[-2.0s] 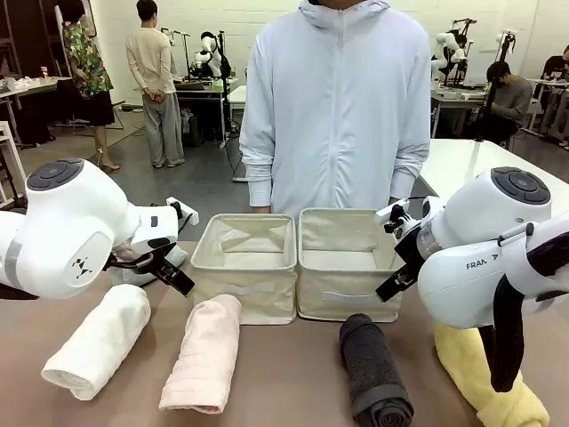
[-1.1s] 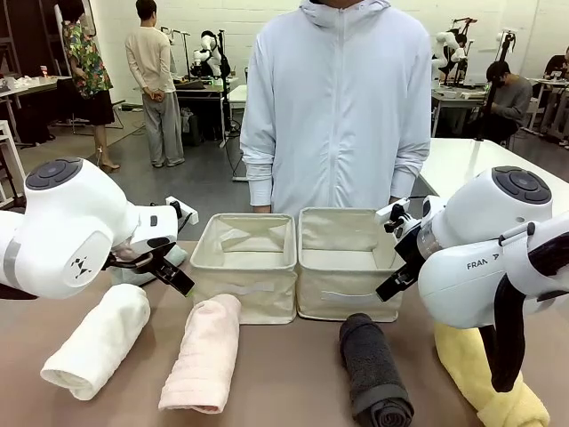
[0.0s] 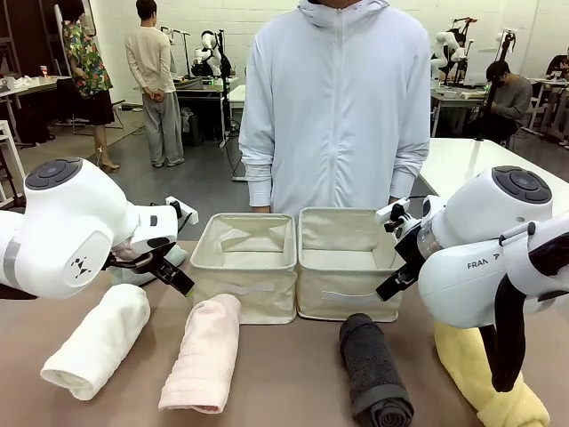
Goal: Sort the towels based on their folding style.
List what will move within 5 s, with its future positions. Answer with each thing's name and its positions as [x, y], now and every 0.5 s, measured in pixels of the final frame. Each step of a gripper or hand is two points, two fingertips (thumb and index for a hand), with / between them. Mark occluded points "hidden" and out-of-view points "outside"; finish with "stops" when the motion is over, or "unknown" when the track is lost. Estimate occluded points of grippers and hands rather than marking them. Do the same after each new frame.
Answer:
white rolled towel: [100, 342] [100, 342] [100, 342] [100, 342] [100, 342] [100, 342] [100, 342] [100, 342] [99, 338] [135, 281] [235, 207]
hand on the left: [269, 236]/[262, 249] [269, 236]/[262, 249] [269, 236]/[262, 249] [269, 236]/[262, 249] [269, 234]/[263, 247] [269, 229]/[264, 243] [270, 173]/[271, 188] [135, 298]/[81, 303] [129, 344]/[60, 353] [158, 279]/[97, 288] [254, 197]/[220, 203]
hand on the right: [385, 247]/[389, 260] [385, 247]/[389, 260] [385, 247]/[389, 260] [385, 247]/[389, 260] [384, 247]/[388, 260] [382, 247]/[387, 260] [380, 247]/[384, 260] [373, 244]/[378, 257] [367, 241]/[371, 254] [370, 243]/[375, 256] [379, 247]/[384, 259]
robot's left gripper: [189, 293]/[162, 274] [171, 249]/[143, 222] [148, 181]/[115, 143] [148, 190]/[117, 153] [78, 159]/[87, 138] outside outside outside outside outside outside
robot's right gripper: [410, 277]/[381, 297] [450, 218]/[413, 242] [499, 137]/[449, 169] [497, 149]/[449, 179] [527, 124]/[518, 127] outside outside outside stops

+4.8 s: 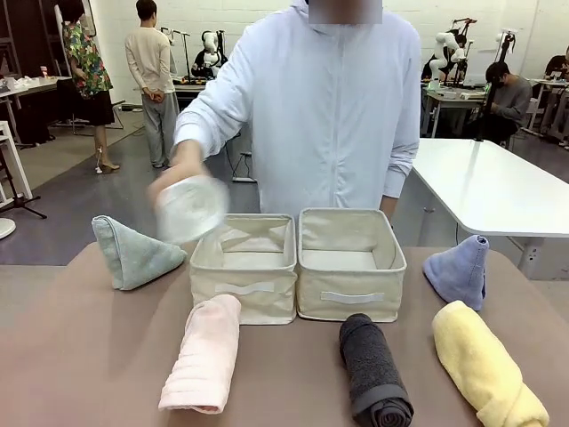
white rolled towel: [189, 207] [304, 206] [348, 221] [344, 241] [343, 247] stops
hand on the left: [213, 196]/[154, 206] [314, 199]/[319, 197] [351, 216]/[379, 214] [348, 238]/[371, 243] [342, 227]/[361, 231] [284, 229]/[284, 241] [249, 235]/[242, 248] outside outside [245, 236]/[237, 249] [267, 219]/[261, 233]
hand on the right: [376, 246]/[380, 258] [384, 248]/[388, 261] [387, 249]/[392, 262] [385, 247]/[389, 260] [379, 246]/[384, 258] [369, 246]/[374, 258] [362, 243]/[367, 256] [362, 243]/[366, 256] [363, 244]/[367, 256] [362, 243]/[366, 255] [372, 246]/[376, 259]
robot's left gripper: outside [19, 166]/[23, 165] [76, 223]/[55, 211] [101, 246]/[79, 233] [102, 247]/[80, 234] [102, 247]/[81, 235] [119, 256]/[98, 244] [126, 255]/[105, 243] [116, 259]/[94, 245] [118, 254]/[95, 239] [126, 249]/[109, 236]

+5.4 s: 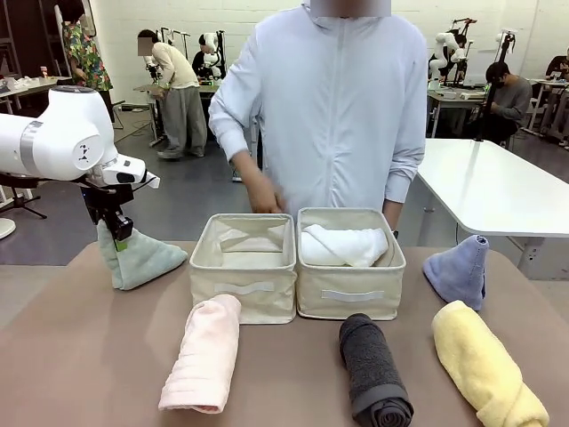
dark gray rolled towel: [374, 373] [374, 373] [374, 373] [375, 374] [366, 370] [360, 271] [354, 220] [344, 247] [342, 261] stops
green triangular folded towel: [136, 255] [123, 252] [59, 239] [57, 237] [70, 225] [145, 232] [122, 216] [144, 230] [189, 235] [205, 228] [216, 220]
hand on the left: [284, 206]/[280, 220] [284, 168]/[285, 184] [327, 238]/[341, 249] [384, 326]/[386, 365] [373, 334]/[386, 371] [374, 242]/[373, 271] [363, 199]/[373, 210] [348, 234]/[365, 243] [346, 250]/[361, 263] [320, 246]/[330, 260] [289, 238]/[291, 253]
robot's left gripper: [122, 249]/[114, 243] [113, 243]/[108, 239] [37, 224]/[33, 219] [23, 219]/[19, 213] [32, 219]/[28, 213] [138, 211]/[137, 203] [97, 201]/[96, 194] [100, 217]/[100, 209] [169, 221]/[169, 214] [172, 221]/[172, 215] [181, 207]/[180, 200]

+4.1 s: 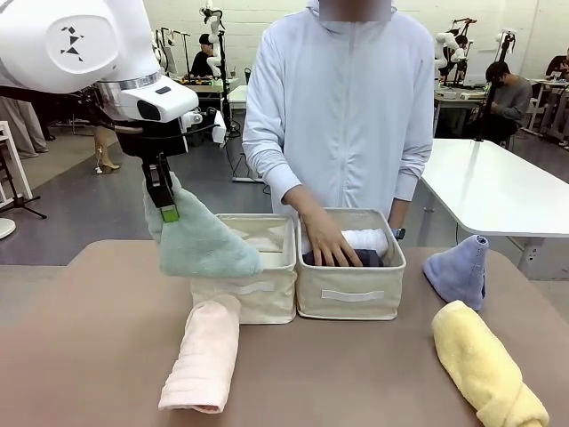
green triangular folded towel: [197, 235] [207, 227] [218, 219] [228, 211] [235, 233] [238, 250] [237, 260] [236, 262] [232, 261] [227, 259] [227, 258]
hand on the left: [346, 252]/[361, 266] [314, 244]/[322, 259] [282, 237]/[283, 252] [251, 230]/[244, 245] [247, 233]/[239, 247] outside outside outside outside outside outside
hand on the right: [387, 249]/[391, 262] [379, 248]/[384, 260] [372, 246]/[376, 259] [365, 245]/[369, 257] [363, 243]/[368, 256] [365, 243]/[370, 256] [368, 243]/[373, 255] [378, 247]/[383, 260] [402, 218]/[406, 235] [427, 213]/[440, 234] [438, 278]/[477, 298]
robot's left gripper: [173, 220]/[172, 213] [173, 222]/[172, 215] [188, 194]/[188, 187] [212, 190]/[212, 182] [221, 215]/[221, 207] [227, 236]/[227, 229] [227, 264]/[228, 256] [228, 272]/[231, 243] [228, 274]/[230, 244] [229, 263]/[231, 229] [199, 216]/[205, 175]

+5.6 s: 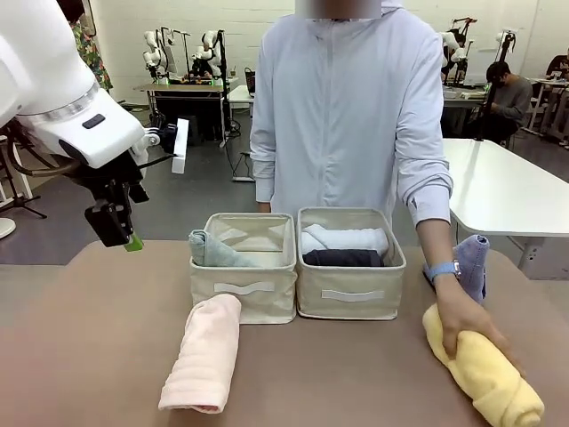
yellow rolled towel: [481, 366] [439, 281] [358, 213] [345, 235] [347, 248] [349, 260] [351, 269] stops
hand on the right: [451, 357]/[522, 375] [415, 265]/[467, 279] [368, 201]/[364, 232] [335, 213]/[349, 244] [342, 232]/[348, 255] [348, 251]/[347, 265] [351, 261]/[340, 270] [363, 188]/[359, 198] [363, 227]/[365, 239] [363, 241]/[368, 255] [365, 242]/[369, 256]
robot's left gripper: [137, 247]/[144, 203] [140, 245]/[147, 200] [136, 205]/[137, 164] outside/[14, 118] outside outside outside stops
robot's right gripper: outside outside outside outside outside outside outside outside [540, 207]/[511, 210] [528, 213]/[498, 216] [524, 226]/[489, 233]

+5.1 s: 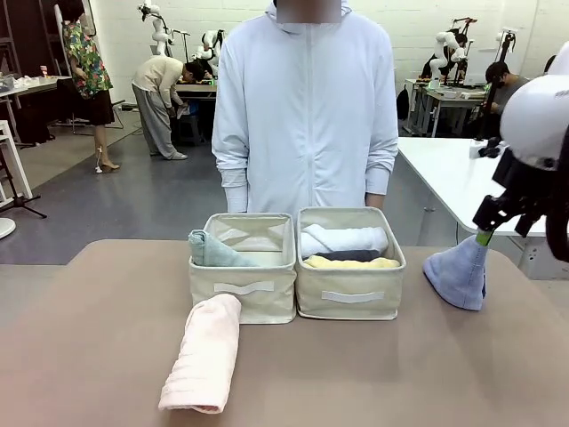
pink rolled towel: [204, 355] [204, 355] [204, 355] [204, 355] [204, 355] [208, 352] [269, 244] [318, 213] [343, 222] [344, 236] [345, 236]
blue triangular folded towel: [460, 273] [460, 273] [460, 273] [460, 273] [460, 273] [457, 270] [461, 193] [533, 196] hidden [546, 222] [481, 229]
hand on the left: outside outside [286, 208]/[282, 223] [256, 303]/[221, 319] [237, 362]/[170, 381] [233, 354]/[176, 373] [284, 218]/[236, 256] [323, 199]/[325, 216] [355, 217]/[374, 226] [355, 227]/[372, 236] [347, 189]/[362, 195]
hand on the right: [365, 243]/[370, 256] [366, 243]/[371, 256] [378, 248]/[382, 261] [378, 246]/[383, 258] [378, 241]/[382, 254] [380, 244]/[385, 256] [385, 247]/[389, 260] stops
robot's right gripper: [520, 233]/[483, 241] [508, 249]/[471, 256] [495, 260]/[462, 264] [478, 266]/[475, 266] [479, 266]/[474, 266] [481, 258]/[476, 259] [501, 179]/[497, 180] [545, 173]/[541, 174] outside outside [512, 205]/[508, 206]

